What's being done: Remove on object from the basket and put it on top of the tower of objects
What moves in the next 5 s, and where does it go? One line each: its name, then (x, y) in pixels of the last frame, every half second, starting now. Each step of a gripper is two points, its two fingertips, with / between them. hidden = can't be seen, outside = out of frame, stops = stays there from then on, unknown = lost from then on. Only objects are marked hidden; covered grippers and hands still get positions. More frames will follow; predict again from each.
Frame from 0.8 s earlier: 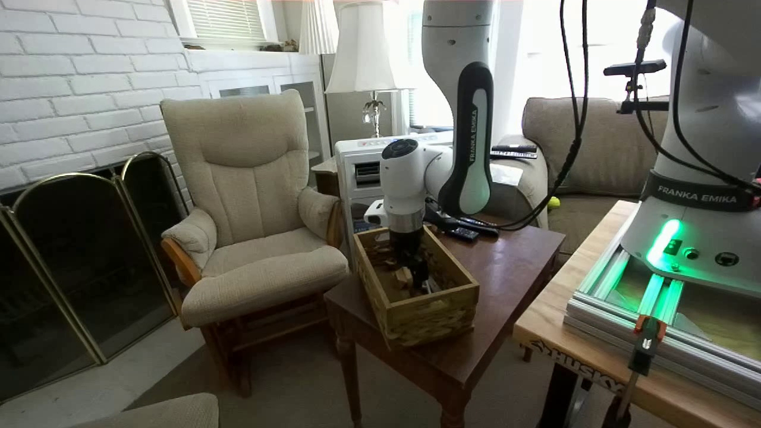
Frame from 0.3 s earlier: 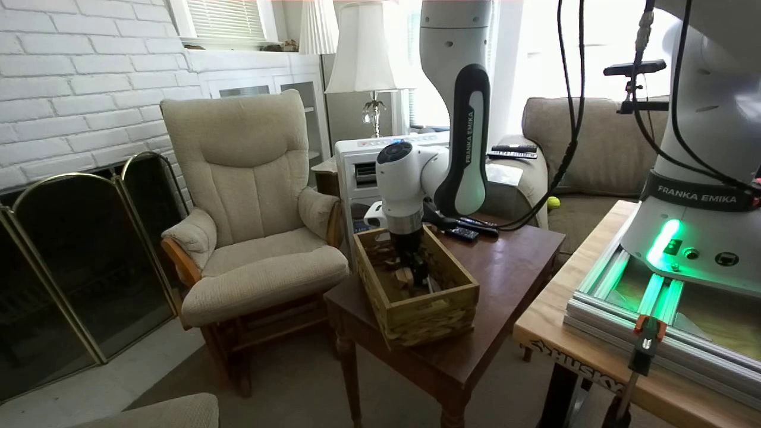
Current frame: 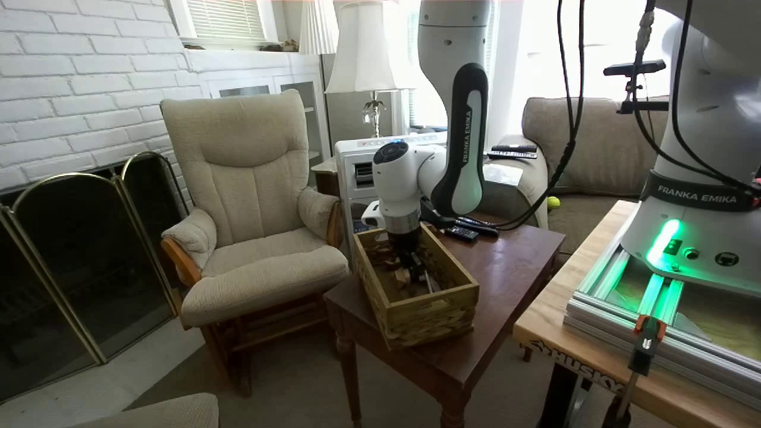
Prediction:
gripper: (406, 269)/(414, 281) (410, 275)/(411, 276) (403, 261)/(404, 262) (402, 245)/(402, 247) (404, 236)/(410, 247) (398, 211)/(407, 231) (411, 196)/(409, 212) (415, 182)/(405, 194) (418, 169)/(406, 180) (424, 165)/(411, 175) (424, 165)/(411, 175)

